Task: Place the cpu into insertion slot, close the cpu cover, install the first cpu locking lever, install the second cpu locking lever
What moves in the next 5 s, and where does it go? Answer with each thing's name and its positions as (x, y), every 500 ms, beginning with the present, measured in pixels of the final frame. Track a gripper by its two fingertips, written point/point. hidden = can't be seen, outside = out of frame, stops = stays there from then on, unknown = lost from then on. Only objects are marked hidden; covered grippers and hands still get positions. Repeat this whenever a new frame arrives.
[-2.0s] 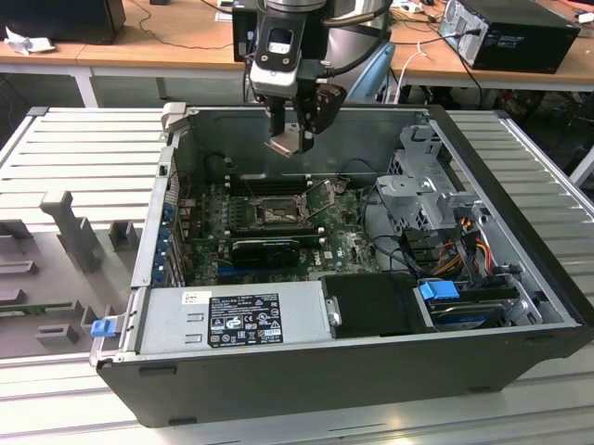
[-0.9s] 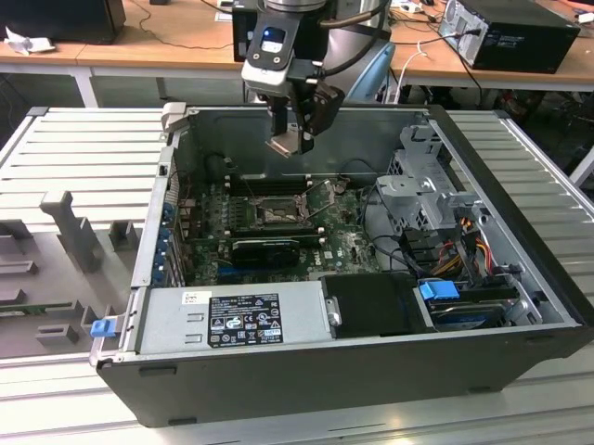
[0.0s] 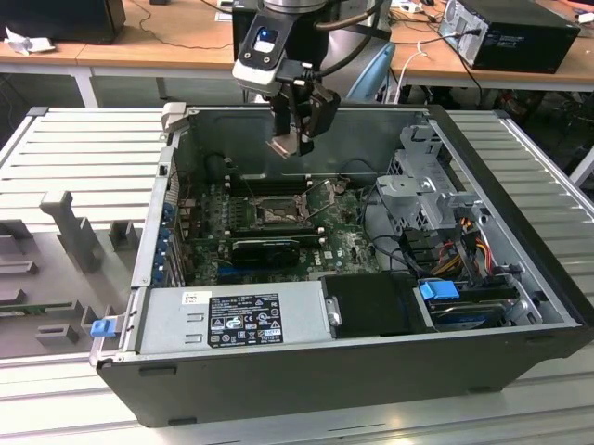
gripper: (303, 154)/(284, 138) (303, 156)/(287, 139) (302, 157)/(287, 139) (302, 158)/(288, 140) (301, 161)/(289, 143) (301, 164)/(290, 145) stops

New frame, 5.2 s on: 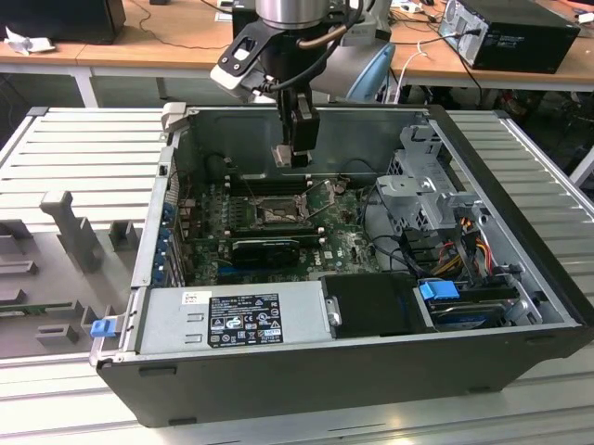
silver square CPU: (290, 156) (288, 158) (288, 162) (287, 168) (287, 175) (287, 178) (287, 181) (286, 185) (285, 190) (284, 195) (283, 200)
gripper: (299, 168)/(292, 148) (298, 169)/(291, 150) (297, 174)/(291, 154) (296, 180)/(290, 160) (295, 188)/(290, 168) (294, 191)/(290, 171) (294, 193)/(290, 174) (293, 199)/(289, 180) (293, 203)/(289, 184) (292, 207)/(288, 188) (290, 210)/(287, 191)

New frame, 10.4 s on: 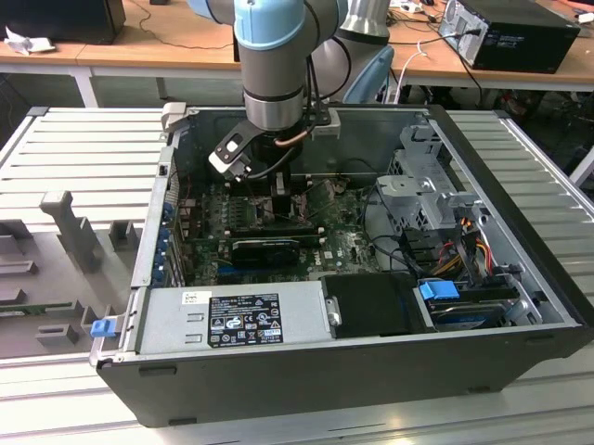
gripper: (282, 222)/(280, 204) (282, 222)/(280, 204) (283, 223)/(281, 203) (283, 224)/(281, 202) (283, 224)/(281, 203) (283, 225)/(281, 203) (283, 225)/(281, 204) (283, 225)/(281, 204) (283, 220)/(281, 201) (282, 210)/(282, 210) (282, 209)/(282, 209)

